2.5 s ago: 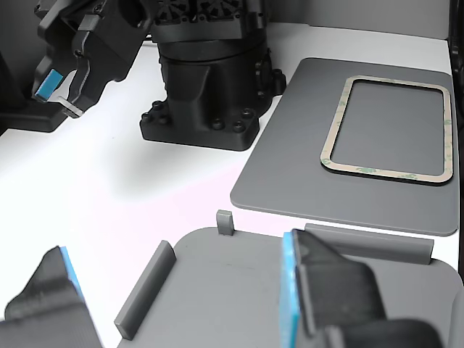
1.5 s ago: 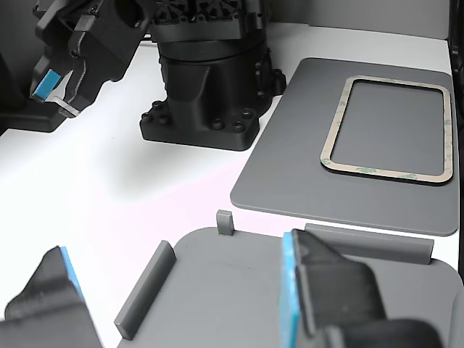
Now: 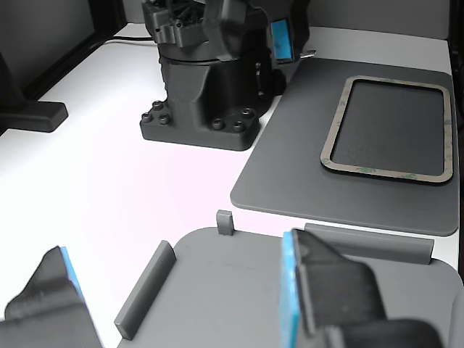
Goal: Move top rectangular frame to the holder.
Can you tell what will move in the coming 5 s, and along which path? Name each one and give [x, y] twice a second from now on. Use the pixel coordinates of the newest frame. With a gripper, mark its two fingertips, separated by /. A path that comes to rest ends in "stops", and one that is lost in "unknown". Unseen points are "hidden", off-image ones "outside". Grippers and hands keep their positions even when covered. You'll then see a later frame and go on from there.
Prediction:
rectangular frame with adhesive backing: [392, 126] [392, 126] [392, 126] [392, 126] [392, 126] [392, 126] [394, 124] [396, 122] [393, 119] [391, 117] [381, 129]
left gripper: [231, 59]/[285, 62] [319, 96]/[353, 86] [374, 125]/[394, 107] [401, 148]/[413, 127] [403, 167]/[413, 145] [405, 186]/[413, 162] [408, 183]/[413, 167] [411, 181]/[413, 172] [364, 166]/[373, 160] [316, 152]/[333, 147] [264, 152]/[286, 151]

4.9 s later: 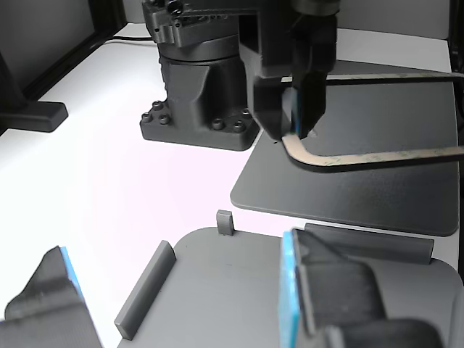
rectangular frame with adhesive backing: [389, 115] [351, 185] [313, 255] [307, 273] [301, 290] [294, 307] [296, 307] [297, 307] [298, 307] [299, 310] [300, 313]
left gripper: [278, 140]/[301, 138] [207, 200]/[227, 202] [135, 260]/[154, 266] [129, 277]/[148, 283] [124, 294]/[143, 301] [118, 311]/[138, 318] [121, 311]/[140, 318] [123, 311]/[143, 318] [125, 311]/[146, 318] [106, 300]/[144, 319] [86, 290]/[142, 320]

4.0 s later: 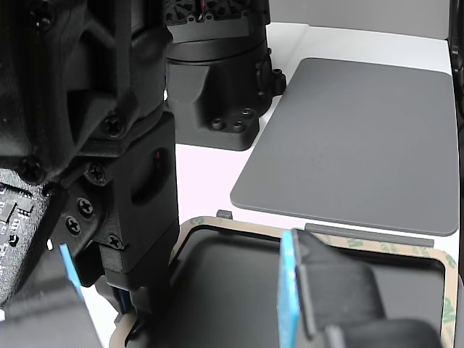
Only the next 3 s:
left gripper: [125, 311]/[146, 318] [106, 300]/[144, 319] [86, 290]/[142, 320] [52, 209]/[97, 238] [9, 82]/[22, 101] [17, 77]/[37, 94] [39, 104]/[73, 118]

